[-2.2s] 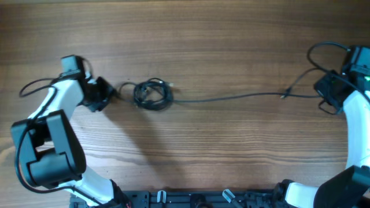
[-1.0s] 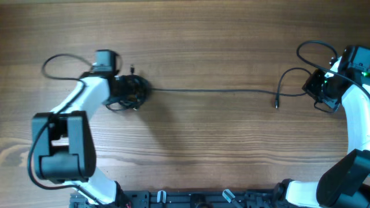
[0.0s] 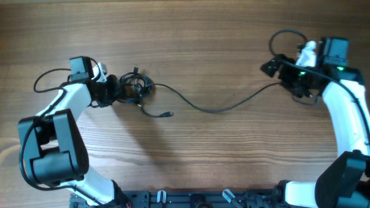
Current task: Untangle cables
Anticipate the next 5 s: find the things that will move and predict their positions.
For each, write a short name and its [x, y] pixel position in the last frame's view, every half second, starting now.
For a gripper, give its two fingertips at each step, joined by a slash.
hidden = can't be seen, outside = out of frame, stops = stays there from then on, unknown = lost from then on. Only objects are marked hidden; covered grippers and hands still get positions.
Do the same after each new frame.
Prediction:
long black cable: [231, 97] [249, 98] [250, 96] [265, 84] [312, 79] [327, 99] [335, 104] stops
tightly coiled black cable: [135, 87] [158, 87] [160, 88] [163, 87] [164, 87] [163, 87] [171, 84] [187, 87] [184, 88] [188, 89] [191, 88]
loosely looped black cable: [132, 88] [155, 88] [158, 88] [161, 87] [161, 87] [161, 87] [169, 84] [185, 87] [183, 89] [187, 90] [190, 89]
robot's left gripper: [125, 91]/[125, 90] [145, 89]/[145, 89] [149, 88]/[149, 88] [150, 88]/[150, 88] [149, 89]/[150, 88] [148, 89]/[150, 88] [160, 85]/[160, 85] [176, 94]/[186, 94] [163, 87]/[164, 87] [169, 91]/[173, 91] [172, 94]/[183, 94]
robot's right gripper: [260, 68]/[279, 83] [185, 85]/[203, 106] [178, 86]/[183, 100] [223, 61]/[223, 61] [273, 60]/[273, 61] [296, 75]/[316, 97] [238, 96]/[262, 108] [206, 105]/[229, 114] [207, 103]/[227, 113] [188, 100]/[202, 100] [197, 89]/[213, 88]

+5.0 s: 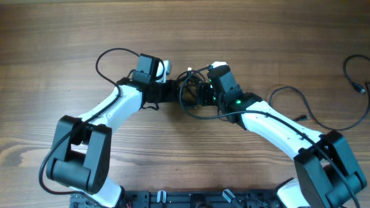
long black cable: [335, 104] [335, 104] [341, 108] [348, 112] [353, 116] stops
tightly coiled black cable: [191, 88] [191, 88] [191, 88] [191, 88] [191, 88] [191, 88] [191, 88] [191, 88] [191, 88] [186, 83] [185, 83]
loosely looped black cable: [190, 89] [190, 89] [190, 89] [190, 89] [190, 89] [190, 89] [190, 89] [190, 89] [188, 89] [183, 84] [181, 83]
robot's left gripper: [172, 94]/[183, 94] [169, 95]/[180, 94] [163, 94]/[186, 91] [163, 94]/[186, 91] [163, 93]/[186, 91] [163, 93]/[186, 90] [163, 93]/[186, 90] [161, 90]/[177, 88] [159, 91]/[179, 88] [153, 94]/[174, 86] [162, 91]/[176, 85]
robot's right gripper: [197, 89]/[213, 88] [197, 93]/[208, 94] [246, 85]/[256, 89] [290, 106]/[297, 110] [286, 97]/[303, 110] [229, 95]/[251, 103] [224, 96]/[245, 105] [210, 93]/[225, 92] [202, 94]/[209, 94] [196, 89]/[196, 89] [193, 88]/[193, 88]

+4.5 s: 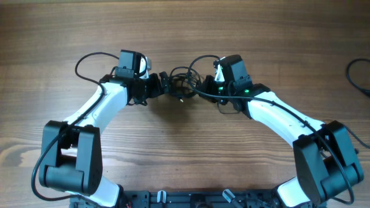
tightly coiled black cable: [186, 83] [185, 83] [181, 83] [174, 85] [164, 92] [165, 95] [167, 96] [173, 96] [178, 94] [182, 94] [184, 94]
loosely looped black cable: [183, 84] [181, 83] [177, 83] [170, 82] [158, 82] [156, 84] [155, 86] [156, 89] [160, 90] [152, 90] [139, 90]
robot's left gripper: [153, 94]/[174, 86] [162, 91]/[176, 85] [166, 89]/[166, 88] [167, 82]/[167, 82] [148, 86]/[148, 86] [135, 88]/[135, 88] [144, 85]/[144, 85] [130, 88]/[137, 82] [138, 93]/[151, 84] [143, 88]/[143, 88] [111, 97]/[111, 96]
robot's right gripper: [196, 89]/[196, 89] [193, 88]/[193, 88] [174, 91]/[174, 91] [166, 91]/[166, 91] [172, 107]/[172, 107] [172, 114]/[172, 114] [189, 115]/[189, 115] [196, 111]/[197, 112] [211, 105]/[211, 105] [226, 110]/[227, 110] [236, 91]/[240, 92]

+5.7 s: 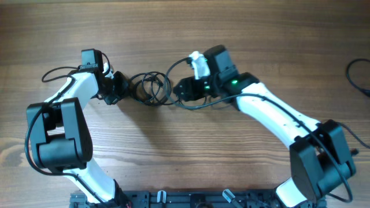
tightly coiled black cable: [171, 92] [169, 96] [168, 98] [168, 99] [169, 102] [176, 104] [213, 107] [267, 105] [306, 93] [322, 86] [322, 86]
loosely looped black cable: [149, 89] [149, 89] [149, 90] [149, 90] [149, 91] [150, 91] [151, 91] [155, 92] [166, 93] [173, 94] [175, 94]
robot's left gripper: [131, 91]/[131, 91] [131, 91]/[131, 91] [131, 91]/[131, 91] [131, 91]/[131, 91] [131, 91]/[131, 91] [131, 91]/[131, 91] [131, 91]/[131, 91] [131, 91]/[131, 91] [142, 90]/[142, 90] [152, 90]/[154, 89] [152, 89]/[173, 81]
robot's right gripper: [172, 91]/[184, 86] [142, 107]/[153, 99] [139, 106]/[148, 100] [144, 113]/[150, 110] [141, 119]/[147, 116] [145, 123]/[145, 123] [179, 94]/[180, 94] [241, 79]/[241, 79] [316, 67]/[317, 67] [284, 63]/[308, 73] [226, 78]/[247, 82]

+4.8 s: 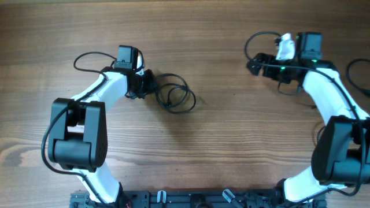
loosely looped black cable: [175, 94] [175, 94] [178, 94] [182, 94] [182, 95] [181, 98] [184, 102] [243, 83] [296, 84] [297, 87] [297, 87]
robot's left gripper: [153, 90]/[159, 87] [148, 90]/[169, 82] [132, 92]/[151, 80] stops
robot's right gripper: [248, 65]/[269, 71] [188, 89]/[206, 91] [160, 93]/[176, 94] [187, 92]/[192, 91] [165, 103]/[181, 97] [168, 108]/[175, 104] [173, 108]/[174, 108] [213, 71]/[214, 71] [304, 68]/[306, 69] [286, 64]/[312, 74] [286, 64]/[312, 74]

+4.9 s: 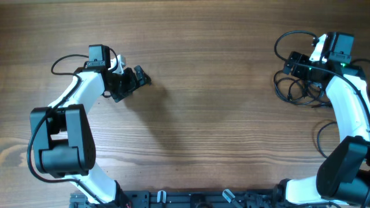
robot's right gripper: [286, 64]/[312, 74] [286, 64]/[312, 74] [286, 64]/[312, 74] [285, 60]/[312, 69] [275, 49]/[311, 50] [282, 103]/[320, 101] [275, 130]/[311, 129] [278, 140]/[314, 135] [285, 127]/[323, 119] [290, 109]/[330, 99] [262, 106]/[293, 101]

